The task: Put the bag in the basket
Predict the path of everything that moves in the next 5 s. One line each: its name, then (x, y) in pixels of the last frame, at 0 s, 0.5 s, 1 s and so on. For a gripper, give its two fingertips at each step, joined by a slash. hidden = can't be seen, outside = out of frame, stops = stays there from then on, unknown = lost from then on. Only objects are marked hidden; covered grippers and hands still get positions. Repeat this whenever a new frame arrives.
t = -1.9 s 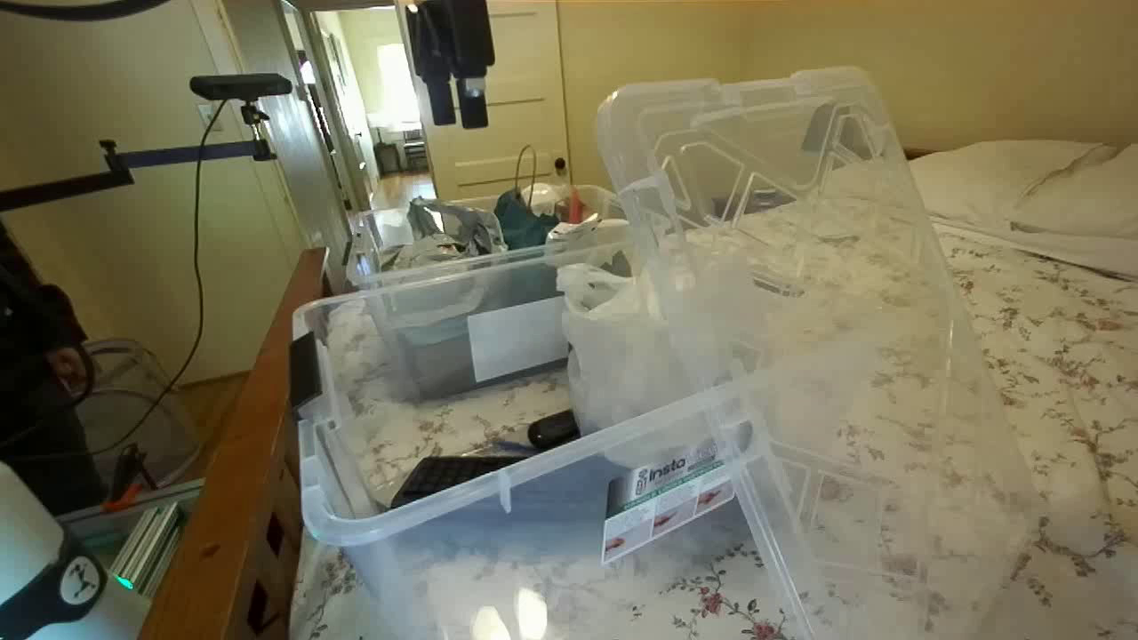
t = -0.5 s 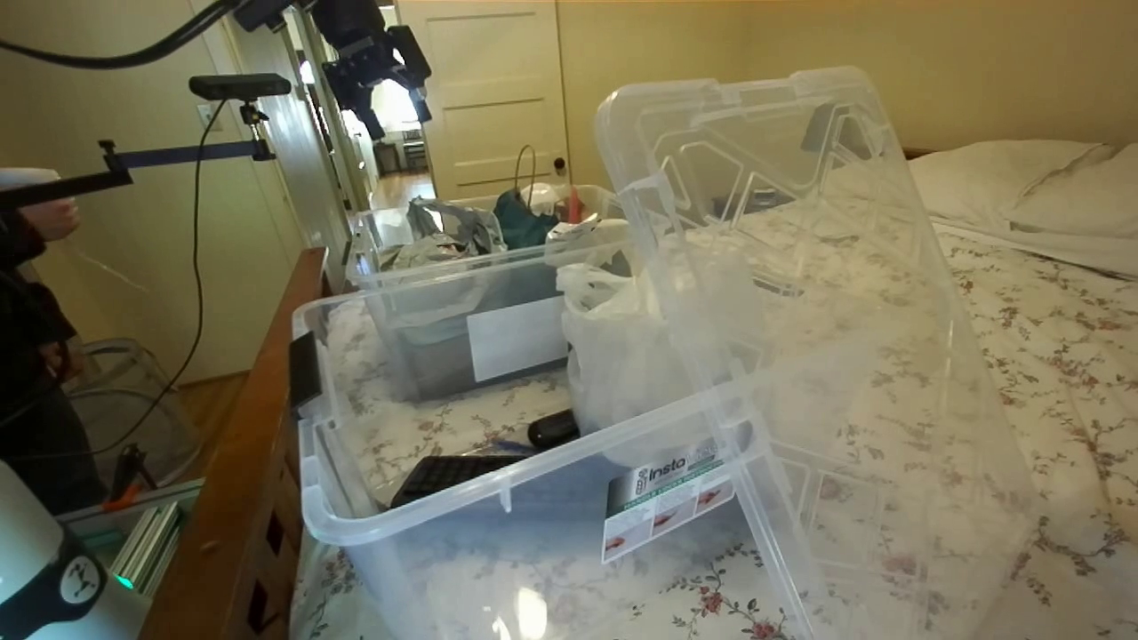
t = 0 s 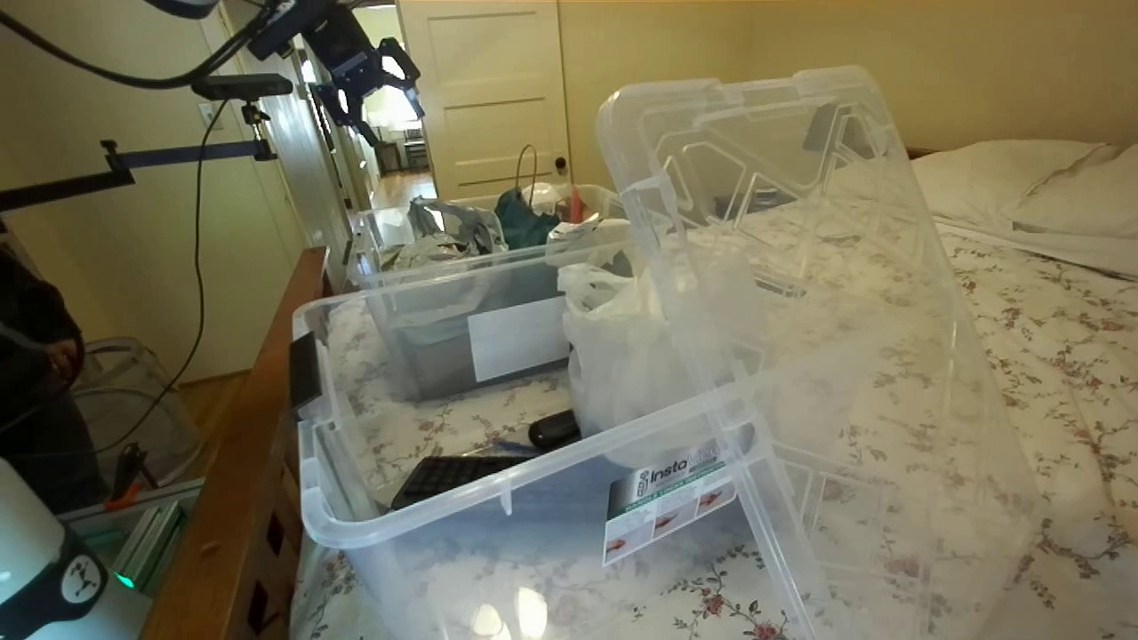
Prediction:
gripper: (422, 117)/(380, 143) (425, 114)/(384, 141) (445, 115)/(411, 148) (498, 103)/(469, 138) (517, 107)/(486, 141) (557, 134)/(524, 168) (546, 133)/(516, 163) (551, 55)/(534, 79) (563, 79)/(533, 119) (560, 132)/(527, 167) (544, 143)/(507, 175)

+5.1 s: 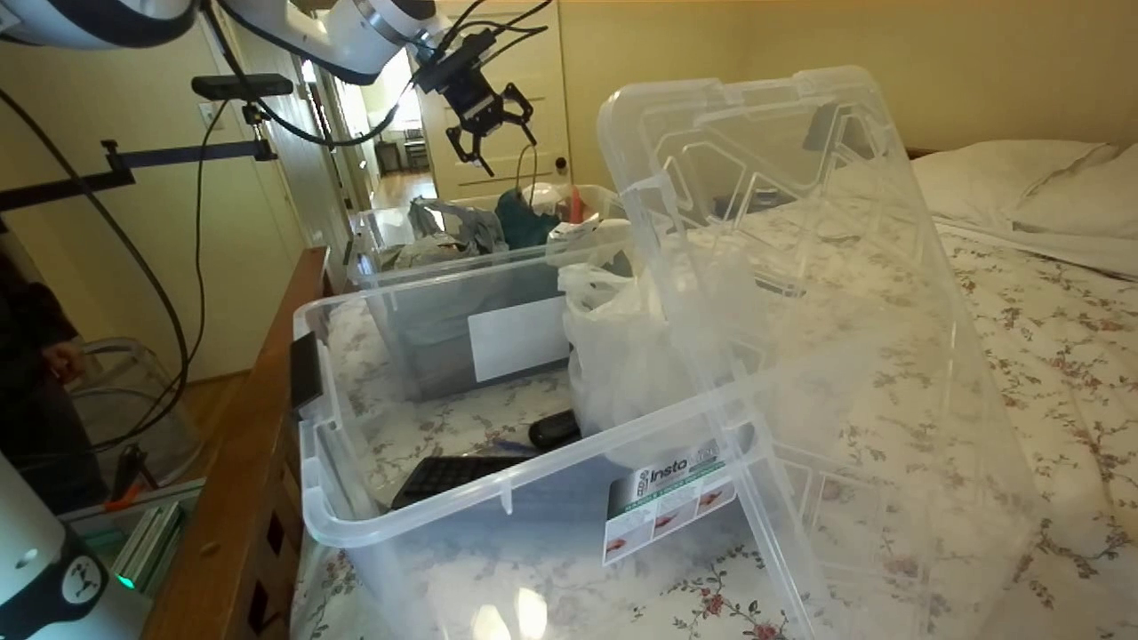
teal bag with handles: (555, 263) (555, 263) (555, 263) (555, 263) (560, 254) (567, 232) (568, 197) (562, 154) (552, 124) (541, 94) (525, 89)
gripper: (534, 145)/(495, 174) (523, 145)/(483, 172) (535, 139)/(498, 168) (572, 137)/(539, 171) (585, 91)/(557, 132) (575, 32)/(557, 83) outside/(551, 33) outside outside outside outside

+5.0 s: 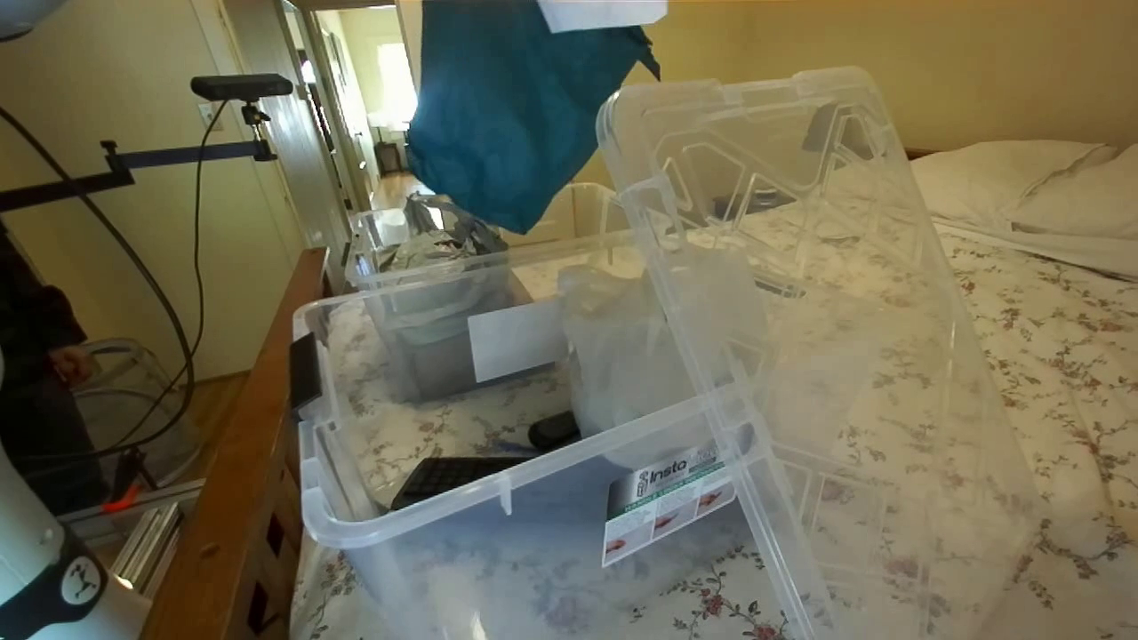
teal bag with handles: (525, 89) (391, 86) (458, 100) (513, 109) (514, 96) (527, 86) (572, 109) (605, 136) (590, 174) (575, 212) (596, 245)

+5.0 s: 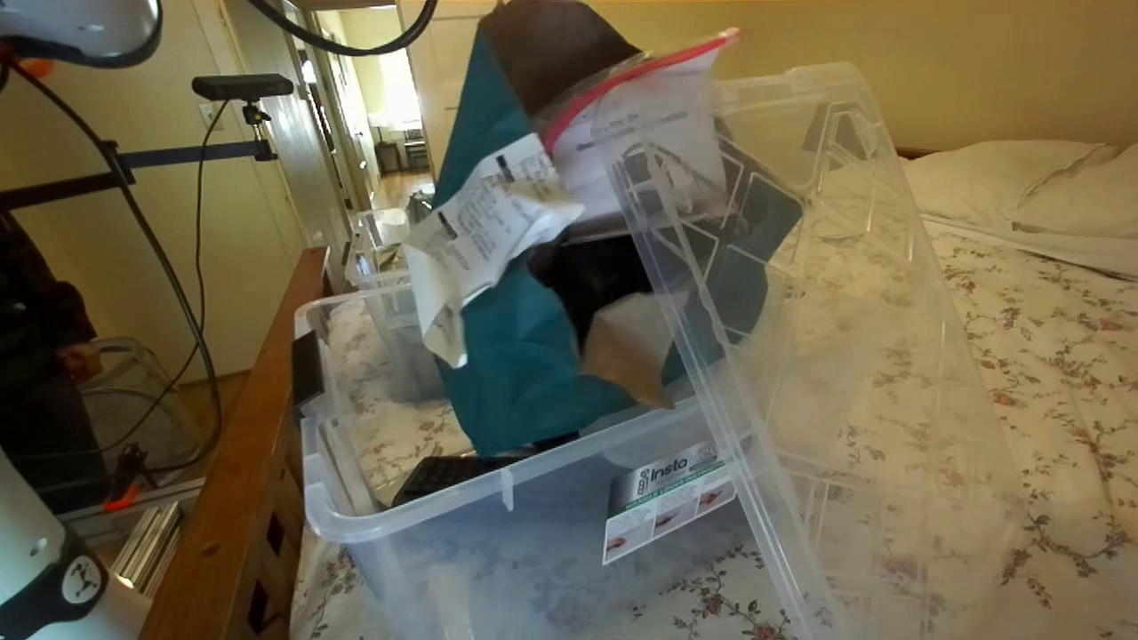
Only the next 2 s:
teal bag with handles: (596, 245) (531, 313) (501, 341) stops
gripper: outside outside (444, 48)/(451, 126) (485, 137)/(474, 184) outside/(436, 47)

